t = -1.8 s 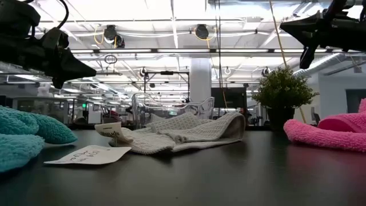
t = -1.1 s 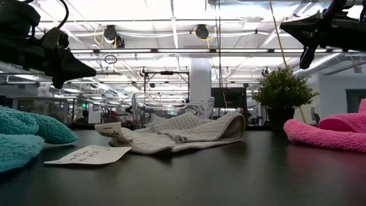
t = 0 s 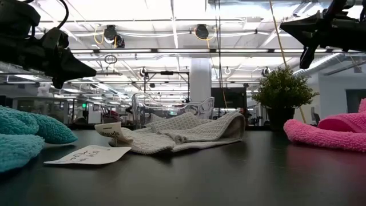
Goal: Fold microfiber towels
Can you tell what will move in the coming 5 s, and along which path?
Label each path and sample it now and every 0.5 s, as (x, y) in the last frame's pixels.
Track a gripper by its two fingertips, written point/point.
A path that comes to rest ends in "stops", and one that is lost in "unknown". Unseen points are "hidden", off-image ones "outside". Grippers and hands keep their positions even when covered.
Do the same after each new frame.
left gripper: (95, 73)/(94, 72) (95, 73)/(94, 72) (95, 73)/(94, 72) (95, 74)/(94, 72) (101, 71)/(100, 70) (116, 65)/(114, 64) (133, 69)/(132, 68) (139, 90)/(137, 88) (140, 94)/(138, 92) (146, 105)/(145, 104) (140, 106)/(138, 104)
right gripper: (280, 26)/(281, 25) (280, 26)/(281, 24) (278, 33)/(280, 31) (276, 41)/(278, 39) (271, 45)/(273, 43) (260, 43)/(262, 42) (250, 43)/(252, 41) stops

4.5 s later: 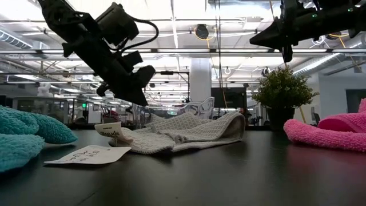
left gripper: (146, 105)/(145, 104) (140, 106)/(138, 104) (147, 76)/(145, 74) (151, 78)/(149, 76) (155, 80)/(153, 79) (160, 82)/(157, 81) (156, 82)/(154, 81) (148, 78)/(146, 77) (146, 81)/(146, 77) stops
right gripper: (250, 42)/(251, 40) (250, 42)/(251, 40) (249, 44)/(250, 42) (244, 50)/(244, 47) (239, 56)/(238, 53) (234, 62)/(232, 59) (232, 65)/(230, 62) (250, 93)/(249, 90) (242, 117)/(240, 112) (236, 122)/(230, 114) (236, 122)/(231, 116)

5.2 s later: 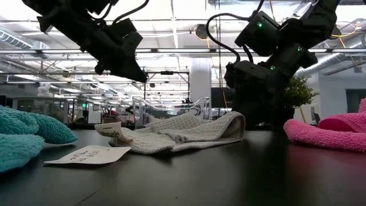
left gripper: (146, 81)/(146, 77) (145, 83)/(146, 78) (149, 94)/(151, 88) (153, 105)/(155, 97) (157, 116)/(160, 107) (157, 118)/(159, 110) (156, 121)/(159, 113) (156, 124)/(159, 117) (162, 118)/(164, 111) (153, 124)/(158, 116) (156, 124)/(164, 118)
right gripper: (236, 122)/(232, 116) (233, 117)/(232, 115) (230, 112)/(229, 110) (228, 107)/(226, 105) (225, 101)/(223, 100) (223, 99)/(221, 97) (221, 97)/(220, 95) (220, 96)/(218, 93) stops

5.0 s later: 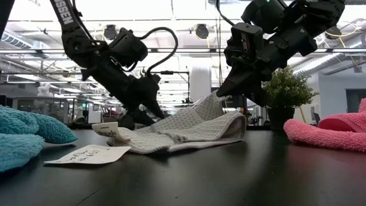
grey waffle towel: (187, 128) (188, 128) (188, 126) (196, 96) (202, 66) (209, 54) (212, 47) (191, 63) (184, 71) (190, 71) (188, 72)
left gripper: (156, 124)/(164, 118) (163, 122)/(166, 117) (171, 106)/(173, 104) (161, 54)/(162, 53) (145, 13)/(146, 11) outside outside outside outside (147, 6)/(148, 5) (141, 17)/(142, 15)
right gripper: (218, 96)/(217, 93) (218, 95)/(216, 93) (218, 92)/(217, 90) (230, 45)/(228, 44) (241, 1)/(240, 0) outside outside outside (237, 3)/(236, 1) (234, 5)/(233, 4) (232, 13)/(231, 11)

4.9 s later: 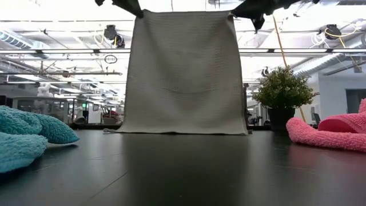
grey waffle towel: (185, 76) (200, 60) (182, 63) (184, 67) (186, 71) (188, 76) (186, 79) (183, 75) (188, 70) (191, 72) (192, 74)
left gripper: (141, 17)/(142, 15) outside outside (140, 5)/(141, 3) (141, 11)/(142, 10) (141, 19)/(142, 17) (136, 22)/(137, 20) (139, 20)/(140, 18) (143, 15)/(144, 13) (144, 15)/(145, 14) (139, 19)/(141, 16)
right gripper: (232, 13)/(231, 11) outside (236, 5)/(235, 3) (237, 11)/(236, 9) (239, 17)/(238, 15) (243, 24)/(242, 23) (245, 31)/(243, 30) (238, 18)/(237, 16) (240, 13)/(239, 11) (241, 10)/(240, 9) (248, 14)/(247, 12)

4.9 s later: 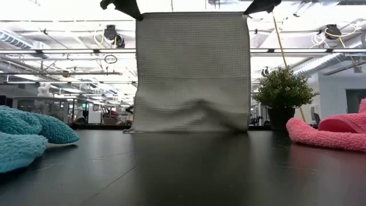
grey waffle towel: (192, 73) (194, 75) (190, 91) (195, 98) (193, 103) (188, 108) (185, 112) (183, 116) (182, 119) (184, 129) (183, 132)
left gripper: (141, 19)/(142, 17) (132, 16)/(133, 14) (114, 38)/(116, 36) (104, 44)/(107, 42) (103, 61)/(106, 59) (104, 82)/(106, 80) (107, 95)/(109, 93) (115, 97)/(117, 96) (112, 101)/(116, 99) (113, 101)/(120, 99) (119, 100)/(124, 97)
right gripper: (245, 14)/(244, 13) (258, 14)/(257, 12) (264, 38)/(262, 37) (281, 40)/(280, 38) (275, 51)/(273, 49) (262, 66)/(260, 64) (253, 80)/(252, 78) (251, 93)/(249, 91) (252, 97)/(249, 94) (251, 96)/(248, 91) (256, 90)/(252, 86)

